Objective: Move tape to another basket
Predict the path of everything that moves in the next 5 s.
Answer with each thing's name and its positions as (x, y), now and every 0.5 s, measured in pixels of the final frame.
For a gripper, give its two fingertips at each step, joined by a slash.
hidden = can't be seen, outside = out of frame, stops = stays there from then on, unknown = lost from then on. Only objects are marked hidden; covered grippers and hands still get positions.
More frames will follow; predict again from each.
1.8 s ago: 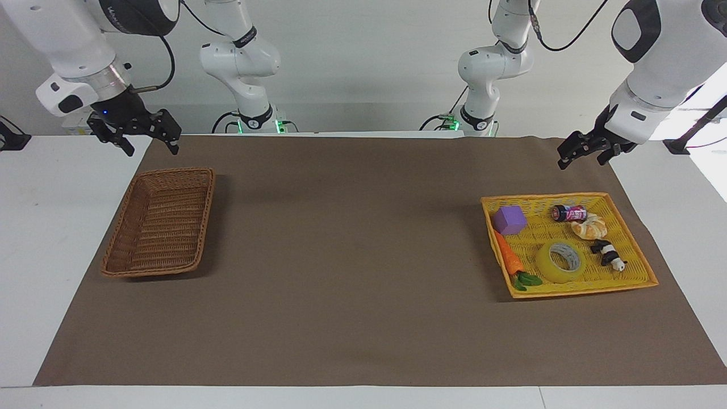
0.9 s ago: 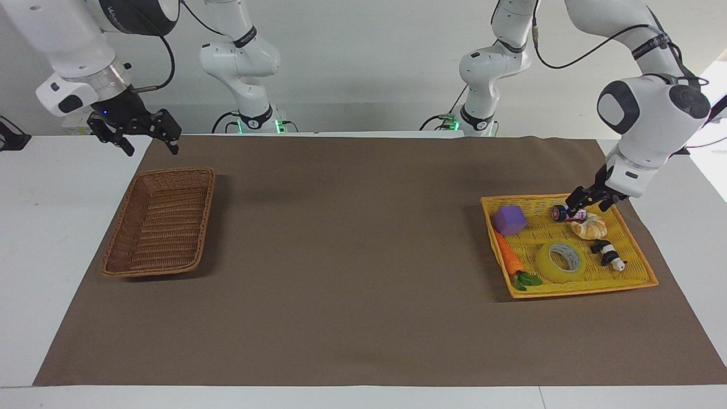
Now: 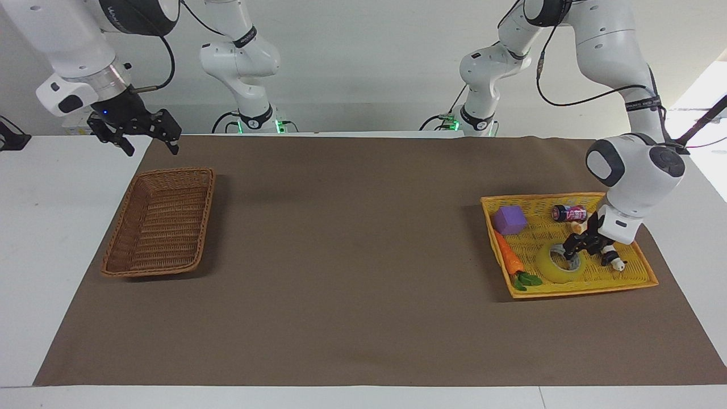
yellow tape roll: (560, 261) (560, 260) (561, 258) (476, 230) (408, 208) (395, 204) stops
robot's left gripper: (567, 259)/(588, 254) (562, 261)/(576, 259) (571, 260)/(577, 259) (495, 234)/(503, 234) (405, 210)/(413, 210) stops
robot's right gripper: (134, 153)/(175, 152) (134, 153)/(175, 152) (134, 153)/(175, 152) (134, 153)/(175, 152) (134, 153)/(175, 152) (134, 153)/(175, 152) (134, 153)/(175, 151) (184, 168)/(216, 157) (260, 211)/(275, 202) (336, 216)/(352, 209) (361, 203)/(381, 194)

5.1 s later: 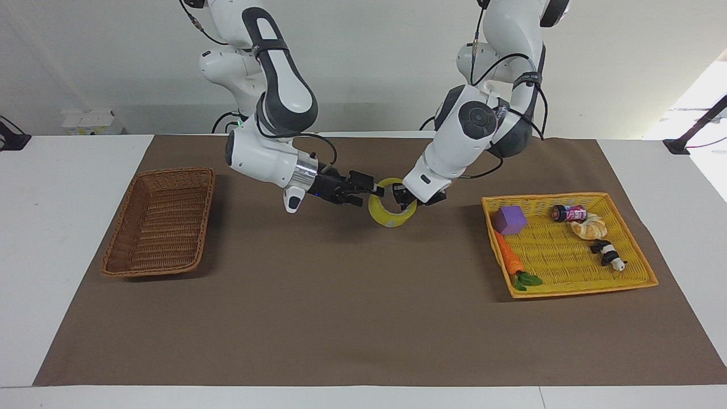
yellow tape roll: (392, 202) (392, 202) (392, 202) (393, 201) (390, 201) (379, 204) (310, 215) (215, 212) (181, 204) (178, 206) (173, 213)
robot's left gripper: (403, 208)/(410, 208) (403, 208)/(410, 208) (403, 208)/(410, 208) (403, 207)/(411, 208) (403, 203)/(413, 204) (430, 181)/(463, 181) (531, 192)/(561, 187) (586, 193)/(614, 185) (587, 191)/(616, 183) (573, 154)/(610, 147) (558, 154)/(596, 148)
robot's right gripper: (364, 202)/(384, 193) (366, 202)/(385, 194) (370, 200)/(387, 193) (375, 197)/(385, 193) (376, 195)/(385, 191) (371, 197)/(380, 194) (303, 213)/(312, 210) (184, 208)/(192, 204) (162, 200)/(169, 194) (161, 206)/(169, 200) (155, 211)/(167, 203)

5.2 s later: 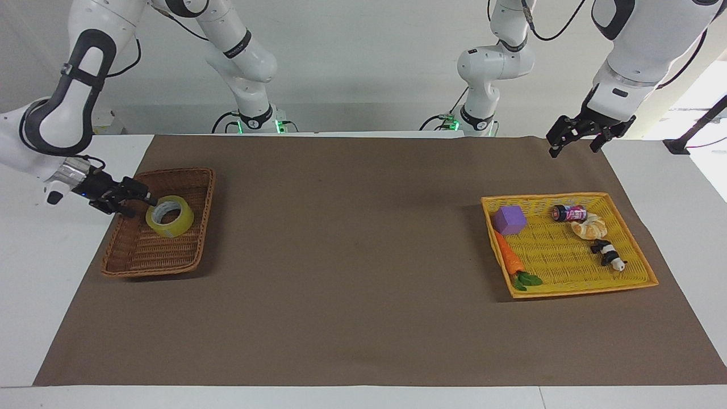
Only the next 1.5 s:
robot's right gripper: (136, 215)/(157, 204) (105, 202)/(139, 191) (109, 153)/(151, 148) (123, 143)/(166, 140)

